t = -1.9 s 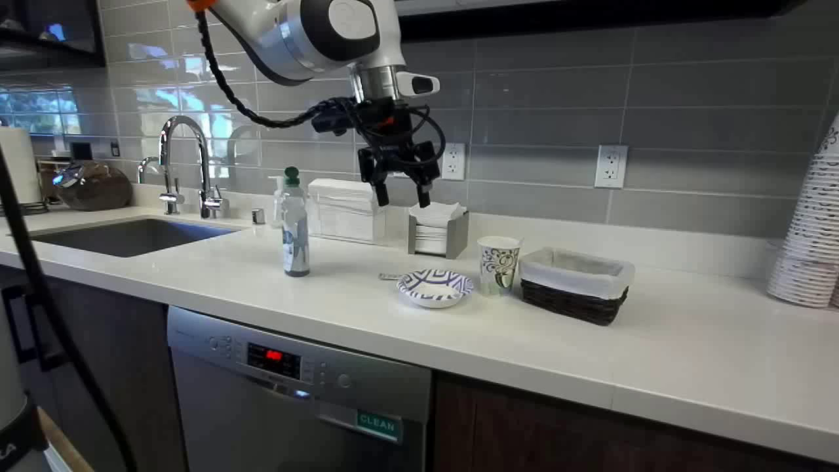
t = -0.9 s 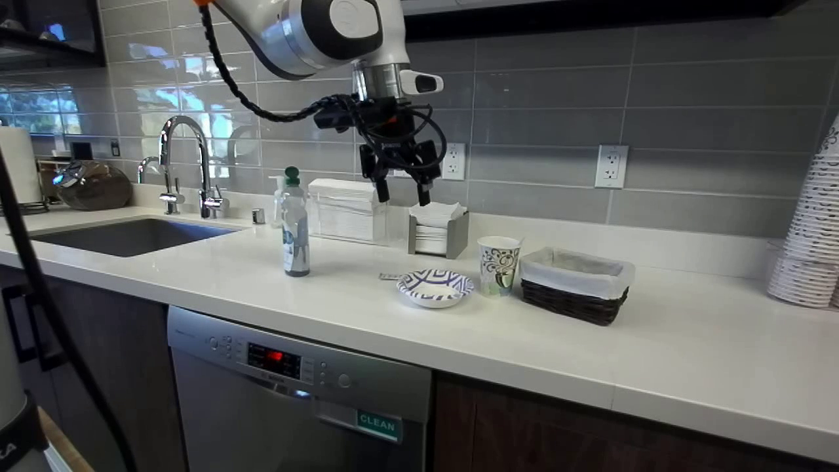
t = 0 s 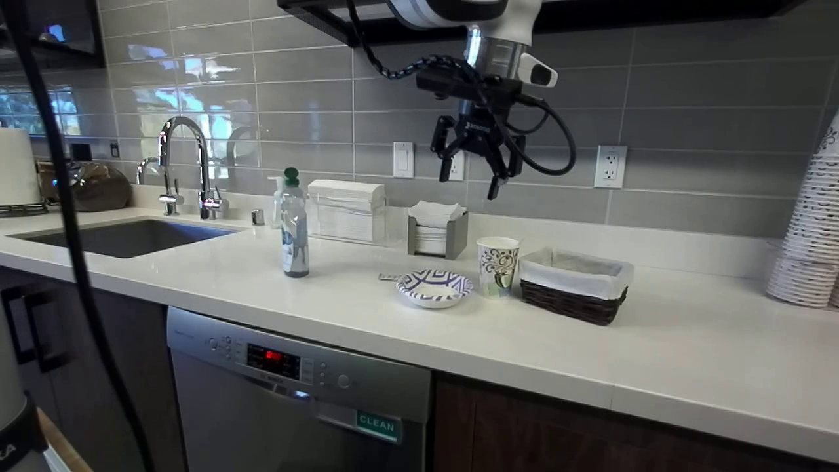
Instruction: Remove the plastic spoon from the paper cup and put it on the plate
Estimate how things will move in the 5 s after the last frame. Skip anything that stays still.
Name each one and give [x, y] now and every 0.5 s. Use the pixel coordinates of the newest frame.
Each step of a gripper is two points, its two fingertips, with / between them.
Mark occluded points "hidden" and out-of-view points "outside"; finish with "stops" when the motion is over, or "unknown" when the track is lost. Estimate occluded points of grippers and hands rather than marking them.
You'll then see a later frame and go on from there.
gripper: [491, 198]/[446, 182] [523, 215]/[476, 199] [525, 213]/[478, 198] [531, 223]/[485, 207] [534, 233]/[497, 219] [534, 239]/[506, 227] [530, 241]/[503, 228] [523, 238]/[500, 226] [520, 241]/[501, 231] [519, 241]/[503, 233] [529, 243]/[510, 235]

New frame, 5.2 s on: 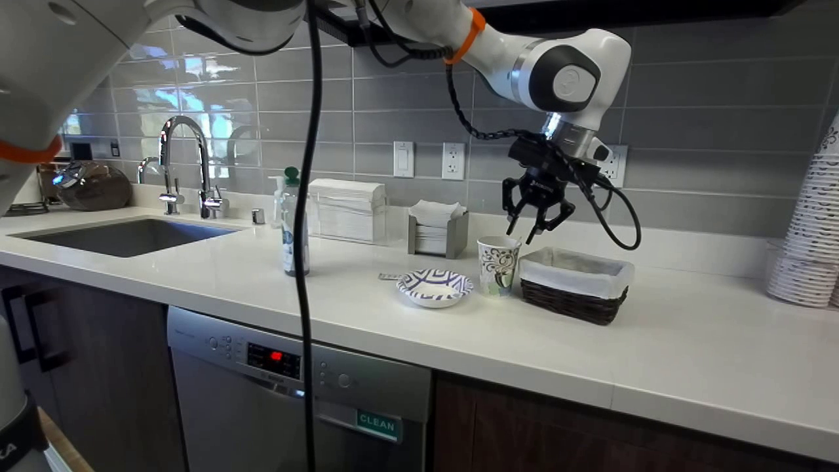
white plastic spoon: [502, 264] [502, 264] [501, 264] [499, 262] [499, 253] [500, 231] [501, 208] [490, 185] [469, 179] [464, 185] [452, 199]
gripper: [529, 244]/[511, 235] [523, 244]/[507, 236] [518, 243]/[506, 237] [512, 241]/[510, 240] [512, 232]/[511, 231] [517, 208]/[515, 208] [523, 181]/[521, 180] [508, 154]/[505, 153] [467, 145]/[465, 146] [464, 149]/[462, 150] [452, 168]/[450, 168]

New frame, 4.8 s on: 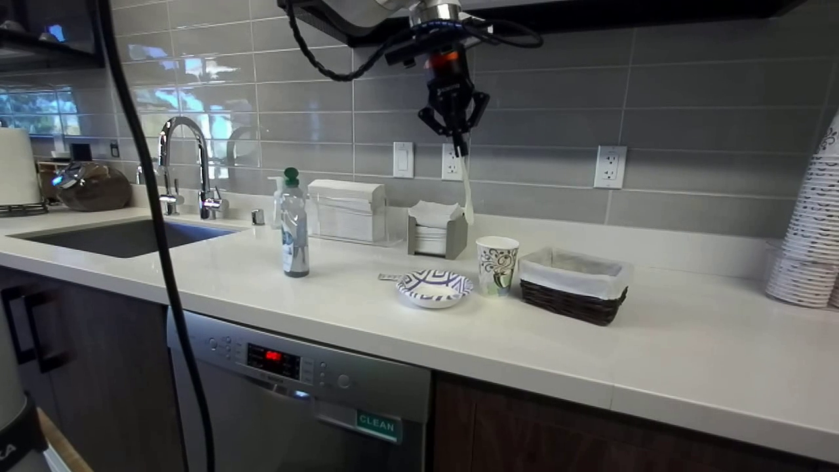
white plastic spoon: [467, 187] [432, 216] [417, 250] [429, 259] [438, 255] [434, 264] [432, 266] [431, 267] [430, 270] [430, 275] [431, 282]
gripper: [466, 155]/[464, 155] [430, 186]/[429, 187] [419, 214]/[417, 214] [431, 223]/[430, 224] [439, 219]/[437, 219] [433, 232]/[432, 233] [433, 238]/[432, 238] [443, 237]/[429, 242] [448, 235]/[423, 244] [444, 241]/[419, 250] [448, 225]/[422, 235]

